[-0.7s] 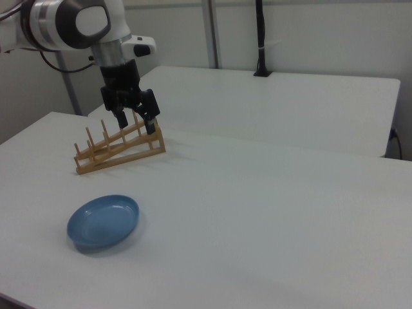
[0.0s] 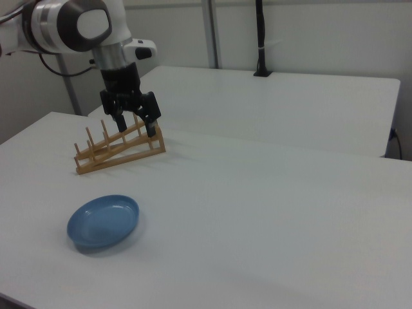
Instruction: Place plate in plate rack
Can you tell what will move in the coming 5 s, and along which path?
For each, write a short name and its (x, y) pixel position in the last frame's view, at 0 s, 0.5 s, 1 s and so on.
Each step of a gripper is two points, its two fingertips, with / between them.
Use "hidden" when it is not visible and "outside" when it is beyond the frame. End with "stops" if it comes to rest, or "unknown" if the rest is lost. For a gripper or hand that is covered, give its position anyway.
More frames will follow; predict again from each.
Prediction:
blue plate: (103, 221) (103, 221) (104, 221) (106, 221) (113, 215) (119, 177) (118, 119) (110, 91) (113, 101) (114, 108) (114, 115)
gripper: (153, 137)/(126, 132) (164, 182)/(132, 182) (160, 216)/(136, 217) (148, 221)/(138, 222) (144, 220)/(142, 221) (155, 166)/(153, 166) (137, 105)/(136, 106) (119, 86)/(118, 86) (118, 98)/(117, 99) (115, 104)/(113, 105) (115, 101)/(104, 104)

